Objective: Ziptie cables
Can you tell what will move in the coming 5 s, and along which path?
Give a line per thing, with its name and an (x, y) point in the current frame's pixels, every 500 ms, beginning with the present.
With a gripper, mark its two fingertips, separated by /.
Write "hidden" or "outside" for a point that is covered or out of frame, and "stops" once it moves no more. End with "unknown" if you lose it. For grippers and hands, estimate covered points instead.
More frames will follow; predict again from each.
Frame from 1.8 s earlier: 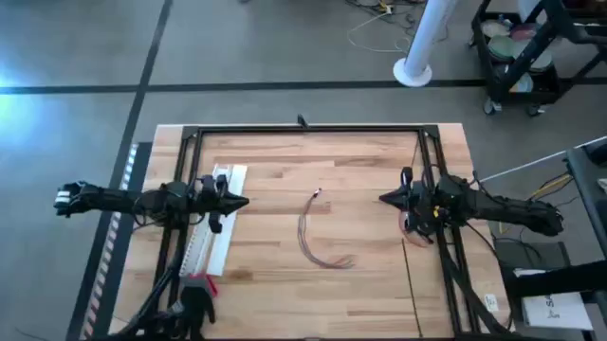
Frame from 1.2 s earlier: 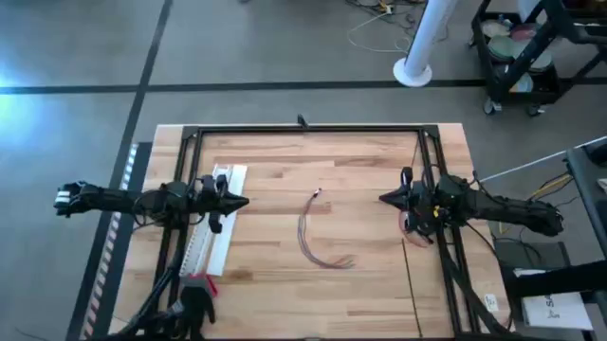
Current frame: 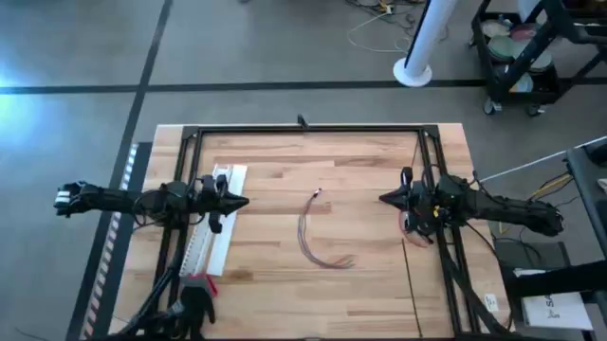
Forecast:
left gripper: (249, 200)/(249, 202) (249, 200)/(249, 202) (249, 200)/(249, 202) (249, 200)/(249, 202) (242, 189)/(242, 191) (239, 182)/(239, 184) (254, 191)/(254, 194) (285, 201)/(285, 208) (311, 200)/(312, 212) (313, 198)/(313, 209) (314, 196)/(314, 206)
right gripper: (378, 197)/(378, 199) (378, 197)/(378, 199) (378, 197)/(378, 199) (378, 197)/(378, 199) (378, 197)/(378, 199) (378, 197)/(378, 199) (378, 197)/(378, 199) (378, 197)/(378, 199) (378, 199)/(378, 201) (376, 207)/(376, 209) (375, 216)/(375, 218)

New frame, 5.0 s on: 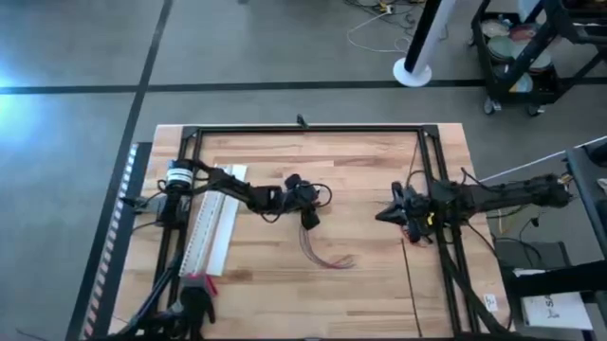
black zip tie: (412, 288) (412, 288) (412, 288) (412, 288) (412, 288) (412, 288) (415, 286) (394, 275) (369, 253) (344, 232) (341, 225)
left gripper: (314, 196)/(314, 206) (316, 198)/(316, 205) (323, 214)/(323, 219) (333, 234)/(333, 237) (342, 253)/(342, 255) (351, 262)/(351, 264) (350, 261)/(350, 263) (331, 255)/(331, 257) (328, 253)/(328, 256) (324, 251)/(325, 255) (331, 233)/(333, 242)
right gripper: (375, 216)/(375, 218) (381, 259)/(384, 261) (391, 284)/(396, 288) (402, 305)/(408, 310) (413, 325)/(420, 332) (415, 331)/(421, 335) (417, 332)/(420, 333) (399, 323)/(401, 325) (370, 283)/(371, 285) (341, 242)/(341, 244) (341, 233)/(341, 235)

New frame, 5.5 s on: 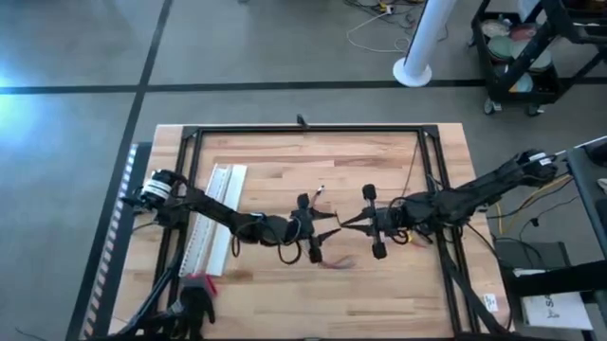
black zip tie: (338, 218) (336, 209) (332, 210) (328, 212) (323, 213) (323, 214) (323, 215) (321, 216) (324, 213) (328, 203) (331, 205)
left gripper: (337, 215)/(340, 229) (337, 212)/(338, 220) (337, 216)/(338, 219) (336, 220)/(337, 221) (336, 222)/(336, 224) (335, 221)/(335, 223) (335, 220)/(335, 222) (333, 220)/(333, 222) (324, 220)/(324, 226) (318, 218)/(319, 226) (320, 207)/(320, 211)
right gripper: (340, 224)/(340, 225) (337, 216)/(337, 218) (335, 215)/(336, 217) (334, 216)/(335, 220) (334, 220)/(335, 227) (333, 219)/(334, 225) (333, 219)/(334, 222) (331, 219)/(332, 221) (333, 217)/(334, 219) (335, 210)/(335, 212) (335, 215)/(336, 217)

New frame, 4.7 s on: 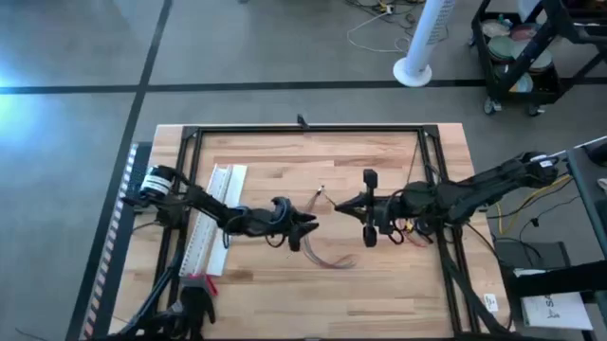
black zip tie: (329, 198) (333, 210) (331, 215) (326, 215) (325, 211) (324, 207) stops
left gripper: (317, 217)/(319, 224) (322, 201)/(322, 203) (329, 199)/(326, 202) (332, 195)/(328, 199) (330, 186)/(329, 189) stops
right gripper: (334, 207)/(334, 209) (336, 221)/(337, 223) (335, 231)/(336, 233) (329, 239)/(330, 242) (328, 243)/(329, 245) (328, 242)/(328, 244) (328, 241)/(329, 242) stops

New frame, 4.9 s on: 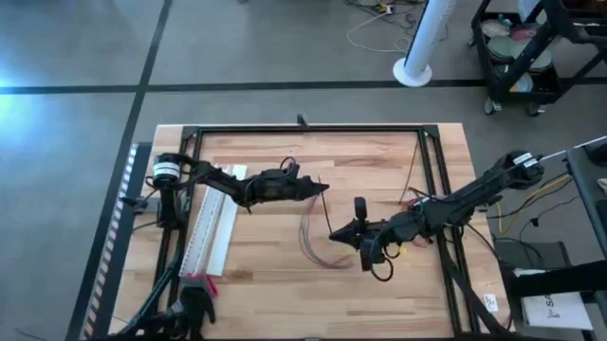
left gripper: (329, 186)/(329, 188) (329, 186)/(329, 188) (328, 184)/(328, 186) (331, 194)/(331, 196) stops
right gripper: (328, 236)/(329, 238) (329, 237)/(330, 239) (331, 240)/(331, 242) (326, 230)/(327, 231) (323, 223)/(324, 225) stops

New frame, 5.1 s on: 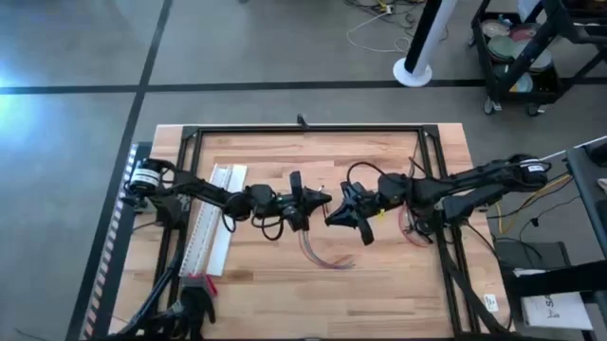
left gripper: (332, 196)/(332, 199) (332, 196)/(332, 199) (332, 197)/(332, 200) (334, 200)/(334, 203) (336, 201)/(336, 203) (334, 199)/(334, 203) (331, 197)/(332, 204) (319, 198)/(319, 205) (316, 215)/(316, 221) (320, 221)/(320, 224) (325, 216)/(324, 218)

